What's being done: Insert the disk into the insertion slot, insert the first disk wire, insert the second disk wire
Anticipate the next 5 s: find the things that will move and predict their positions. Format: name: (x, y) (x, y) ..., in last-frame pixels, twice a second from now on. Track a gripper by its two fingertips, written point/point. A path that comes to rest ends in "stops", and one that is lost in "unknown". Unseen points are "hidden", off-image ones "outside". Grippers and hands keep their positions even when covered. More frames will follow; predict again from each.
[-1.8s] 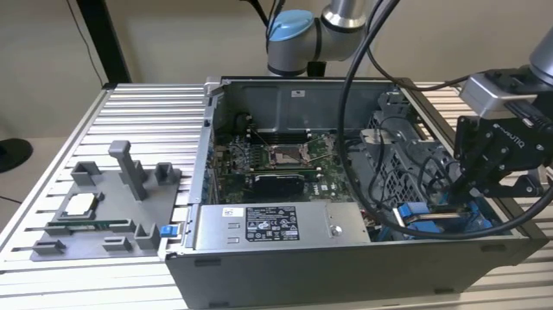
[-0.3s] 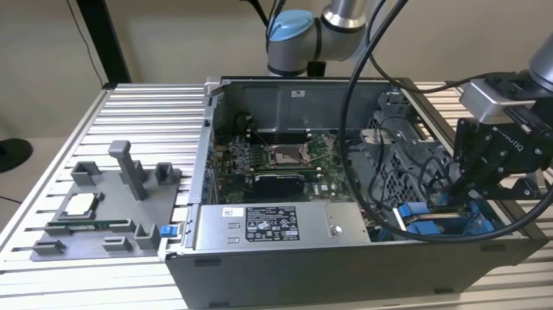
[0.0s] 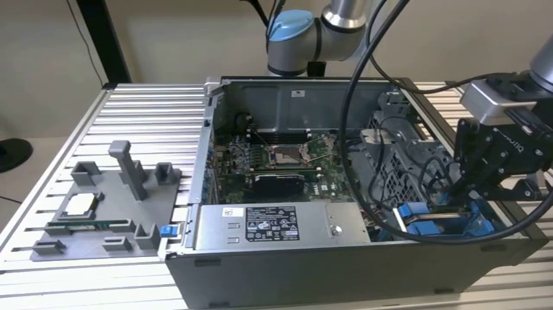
gripper: (458, 197)/(458, 197) (458, 197)/(458, 197) (458, 198)/(458, 198) (457, 198)/(457, 198) (457, 198)/(457, 198) (456, 199)/(456, 199) (455, 200)/(455, 200) (453, 203)/(453, 203) (452, 203)/(452, 204) (444, 169)/(480, 219) (447, 163)/(484, 214)

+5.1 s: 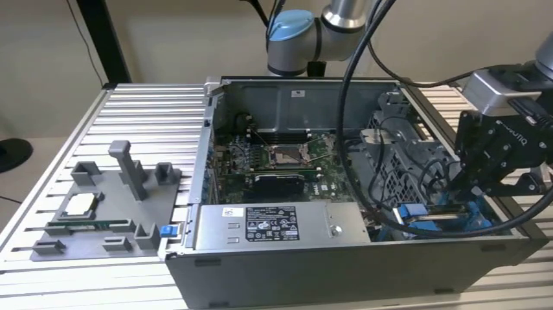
gripper: (447, 163)/(484, 213) (448, 160)/(486, 211) (448, 160)/(486, 211) (449, 160)/(487, 210) (451, 157)/(489, 207) (453, 153)/(493, 204) (456, 151)/(496, 201) (462, 150)/(503, 200) (468, 149)/(510, 199) (475, 148)/(518, 198) (476, 146)/(519, 195)

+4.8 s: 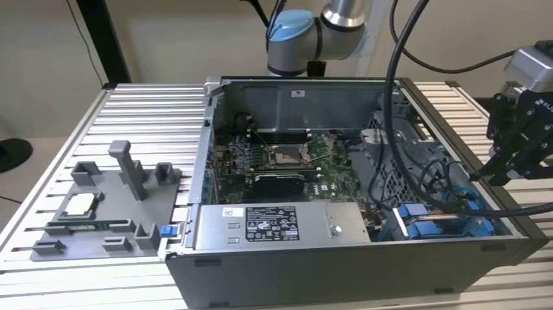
gripper: (477, 148)/(520, 197) (474, 144)/(516, 192) (471, 144)/(512, 192) (468, 144)/(508, 190) (466, 144)/(505, 191) (465, 145)/(505, 191) (465, 145)/(504, 192) (477, 173)/(477, 173) (476, 173)/(476, 173) (476, 173)/(476, 173) (473, 170)/(473, 170)

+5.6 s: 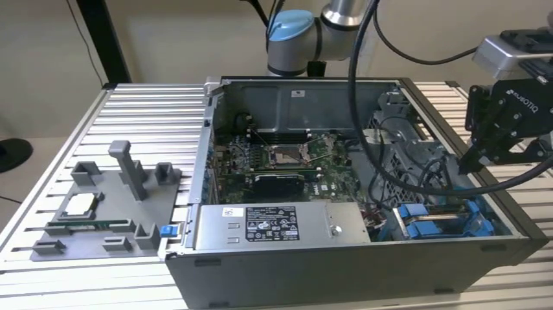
thin black disk data cable: (447, 164) (439, 164) (433, 165) (432, 167) (431, 169) (430, 171) (428, 173) (427, 175) (427, 178) stops
gripper: (467, 166)/(467, 166) (457, 165)/(457, 165) (448, 166)/(448, 166) (448, 169)/(448, 169) (448, 174)/(448, 174) (447, 179)/(447, 179) (446, 183)/(446, 183) (445, 184)/(445, 184) (446, 189)/(446, 189) (444, 195)/(444, 195) (438, 198)/(438, 198)

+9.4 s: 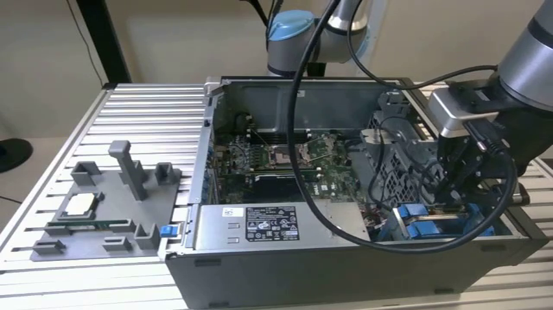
gripper: (443, 195)/(443, 195) (443, 197)/(443, 197) (444, 198)/(444, 198) (445, 198)/(445, 198) (445, 199)/(445, 199) (445, 200)/(445, 200) (443, 202)/(443, 202) (431, 171)/(461, 224) (436, 162)/(469, 216) (438, 160)/(470, 214) (444, 151)/(479, 205)

